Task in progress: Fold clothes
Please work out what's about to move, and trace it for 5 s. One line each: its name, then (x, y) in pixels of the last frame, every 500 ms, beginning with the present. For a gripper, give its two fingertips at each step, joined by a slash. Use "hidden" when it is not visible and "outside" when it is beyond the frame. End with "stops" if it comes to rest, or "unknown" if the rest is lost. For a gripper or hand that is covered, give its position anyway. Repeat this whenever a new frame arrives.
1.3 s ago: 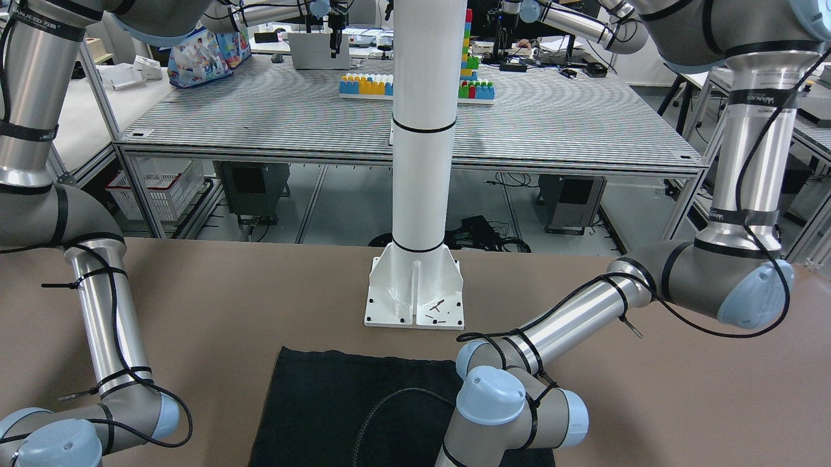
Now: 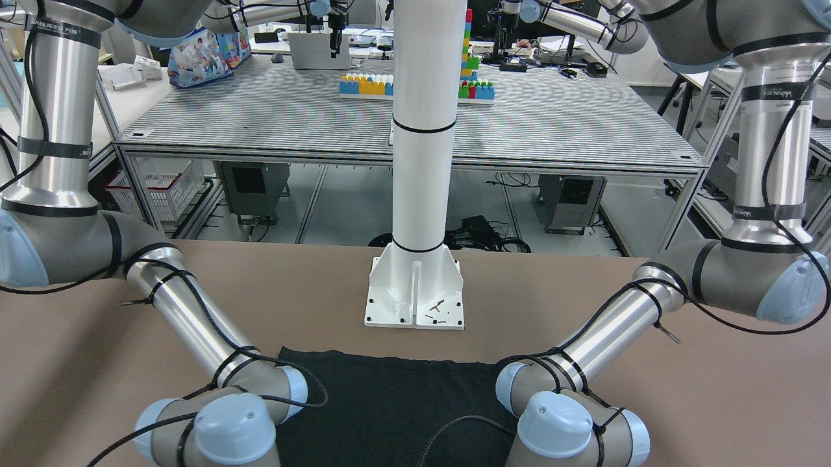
left gripper: outside outside outside outside outside (284, 372)/(321, 370) (268, 352)/(300, 349) stops
right gripper: outside outside outside outside outside (512, 375)/(548, 389) (523, 358)/(556, 364) (526, 363)/(548, 367) (527, 364)/(542, 367) (528, 365)/(536, 367) (528, 366)/(533, 367)

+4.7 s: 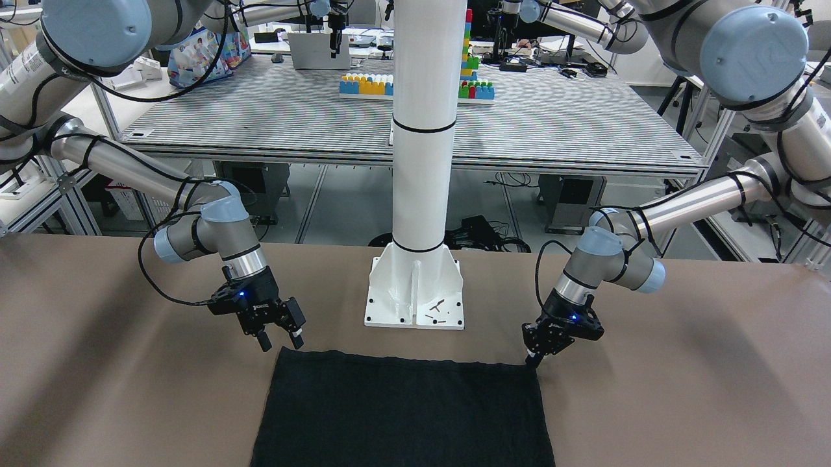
left gripper: (266, 350)/(299, 348) (262, 350)/(294, 348) (259, 350)/(289, 349) (264, 351)/(288, 350) (276, 351)/(290, 351) (283, 352)/(290, 352) (282, 353)/(288, 353) (279, 352)/(284, 352) (273, 351)/(278, 350) (261, 355)/(267, 354) (256, 349)/(262, 348)
right gripper: (528, 366)/(534, 367) (528, 366)/(533, 367) (527, 366)/(533, 367) (526, 366)/(532, 367) (525, 366)/(530, 367) (525, 366)/(530, 367) (525, 366)/(530, 367) (527, 365)/(532, 366) (531, 364)/(537, 365) (545, 366)/(552, 368) (556, 360)/(562, 361)

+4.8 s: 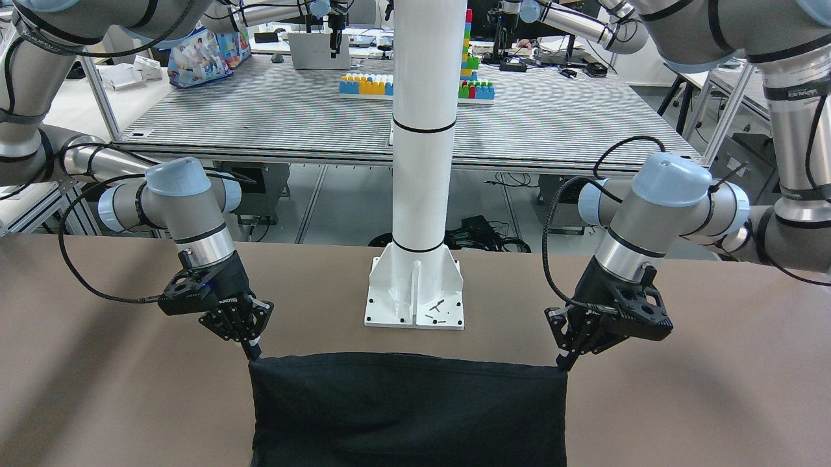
black T-shirt: (408, 414) (409, 399) (410, 384) (412, 375) (412, 407) (411, 428) (405, 434) (410, 436) (414, 437) stops
left gripper: (252, 361)/(258, 359) (262, 330)/(268, 328) (273, 299)/(278, 297) (280, 279)/(285, 278) (261, 351)/(267, 349) (246, 410)/(252, 409) (234, 454)/(240, 453) (219, 459)/(241, 458) (203, 463)/(242, 463) (190, 466)/(244, 466) (196, 466)/(256, 466)
right gripper: (560, 370)/(566, 371) (549, 343)/(555, 344) (538, 316)/(544, 317) (531, 301)/(537, 302) (557, 384)/(563, 385) (571, 432)/(578, 433) outside outside outside outside outside

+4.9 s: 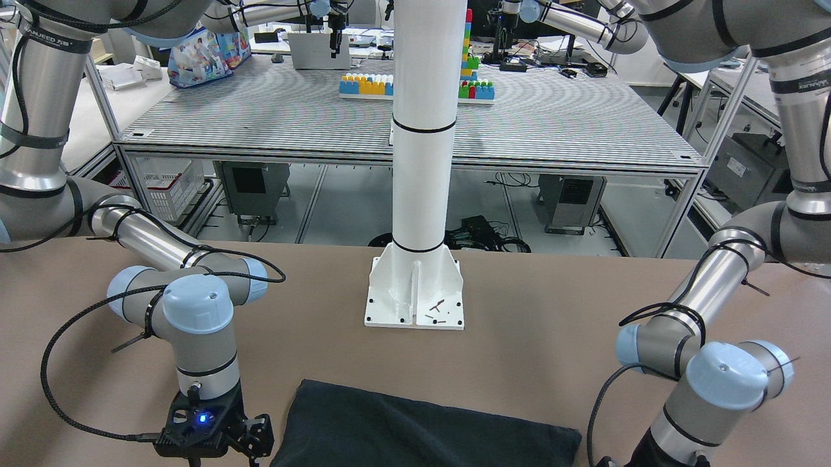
black T-shirt: (418, 438) (418, 438) (418, 438) (418, 438) (418, 438) (408, 437) (394, 436) (410, 442) stops
left gripper: (196, 466)/(256, 466) (199, 466)/(259, 466) (203, 466)/(262, 466) (206, 466)/(264, 466) (207, 466)/(266, 466) (208, 466)/(266, 466) (208, 466)/(266, 466) (208, 466)/(266, 466) (211, 466)/(269, 466) (224, 466)/(280, 466) (257, 466)/(307, 466)

